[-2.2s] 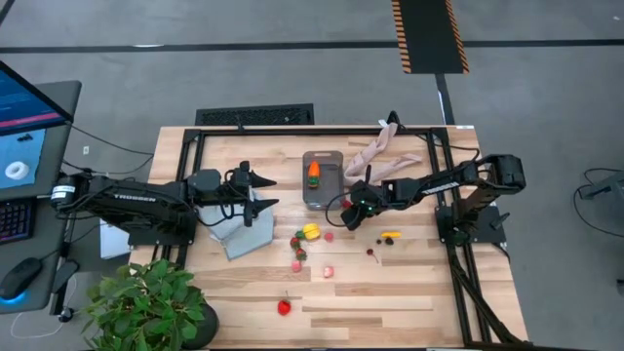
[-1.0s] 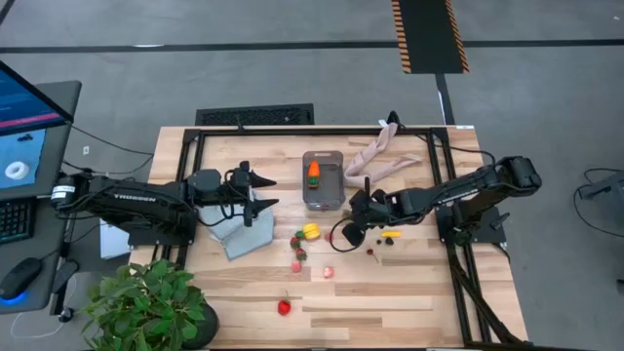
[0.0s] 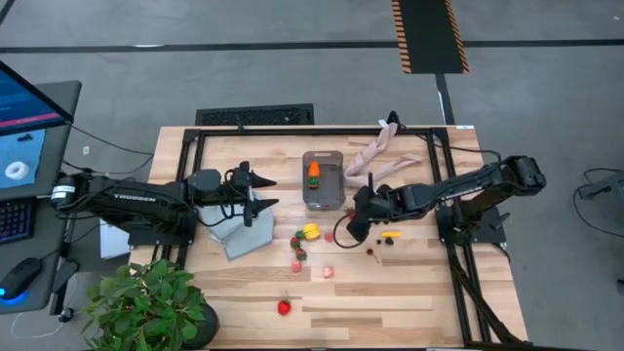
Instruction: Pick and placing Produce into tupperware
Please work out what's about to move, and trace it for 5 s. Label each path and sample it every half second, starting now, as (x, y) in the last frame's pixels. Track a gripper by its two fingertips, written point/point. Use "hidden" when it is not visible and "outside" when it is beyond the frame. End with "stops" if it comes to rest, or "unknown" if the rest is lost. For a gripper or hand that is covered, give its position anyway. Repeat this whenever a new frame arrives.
red strawberry: (351, 214) hidden hidden hidden (348, 215) (342, 197) (327, 190) (319, 193) stops
robot's left gripper: (277, 183)/(279, 199) (277, 183)/(279, 199) (277, 183)/(279, 199) (277, 183)/(279, 199) (277, 183)/(279, 199) (277, 182)/(279, 198) (277, 183)/(279, 199) (277, 183)/(279, 199) (278, 190)/(279, 207) (281, 208)/(280, 224) (279, 232)/(277, 245)
robot's right gripper: (352, 219)/(361, 208) (349, 215)/(360, 205) (347, 217)/(357, 207) (349, 215)/(354, 210) (346, 222)/(350, 217) (334, 197)/(339, 191) (333, 181)/(339, 175) (339, 207)/(343, 202) (340, 230)/(343, 224) (343, 238)/(346, 232) (344, 238)/(347, 231)

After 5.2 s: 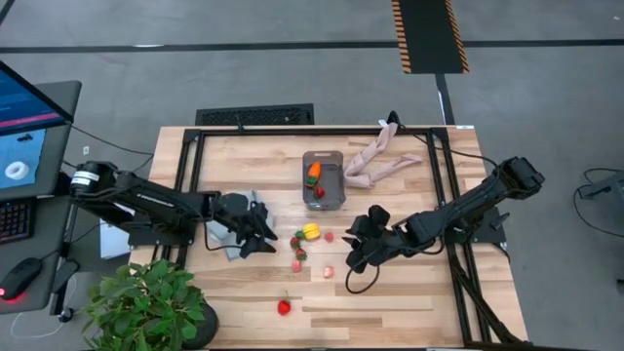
robot's left gripper: (277, 240)/(276, 251) (272, 252)/(275, 258) (275, 262)/(281, 267) (290, 281)/(296, 286) (285, 285)/(293, 290) stops

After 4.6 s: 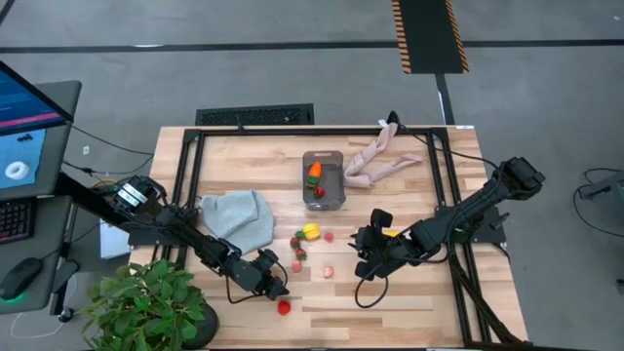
round red toy fruit: (284, 307) (284, 307) (288, 302) (297, 291) (306, 279) (314, 253) (314, 208) (309, 185) (309, 183) (312, 184) (316, 185)
robot's left gripper: (284, 289)/(288, 292) (286, 289)/(288, 291) (288, 296)/(291, 299) (292, 295)/(292, 295) (306, 276)/(306, 276) (320, 248)/(320, 248) (317, 197)/(317, 197) (311, 177)/(311, 177) (310, 176)/(310, 176) (310, 172)/(310, 172) (321, 177)/(321, 177)

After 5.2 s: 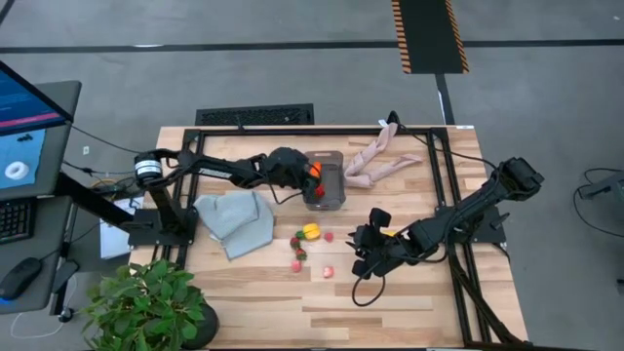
robot's left gripper: (319, 180)/(319, 181) (326, 174)/(329, 178) (325, 168)/(326, 174) (304, 177)/(304, 186) (279, 197)/(278, 206) (264, 211)/(263, 220) stops
robot's right gripper: (347, 242)/(350, 234) (348, 239)/(350, 232) (349, 245)/(351, 237) (371, 243)/(370, 234) (382, 226)/(383, 218) (373, 235)/(376, 228) (348, 256)/(349, 248) (333, 275)/(333, 267) stops

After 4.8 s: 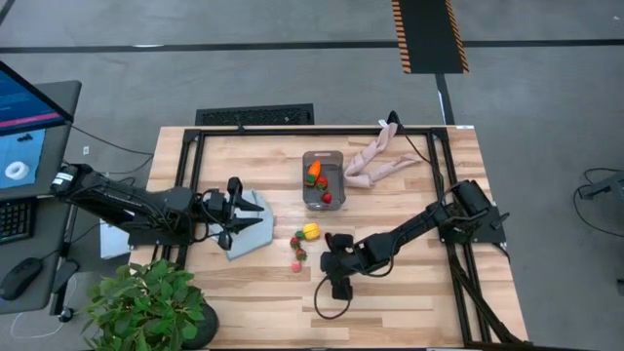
robot's right gripper: (328, 278)/(329, 264) (325, 267)/(325, 261) (319, 235)/(319, 228) (322, 182)/(323, 176) (325, 173)/(329, 164) (323, 198)/(327, 185) (325, 237)/(326, 223) (329, 250)/(330, 235) (329, 244)/(331, 230) stops

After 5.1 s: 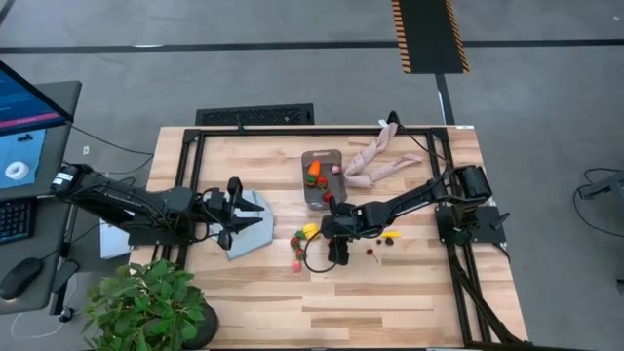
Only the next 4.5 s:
robot's right gripper: (329, 245)/(332, 232) (330, 243)/(332, 237) (315, 238)/(315, 231) (313, 195)/(315, 189) (313, 190)/(318, 180) (316, 195)/(322, 179) (333, 210)/(332, 188) (370, 256)/(361, 229) (387, 254)/(378, 232) (375, 241)/(374, 222)

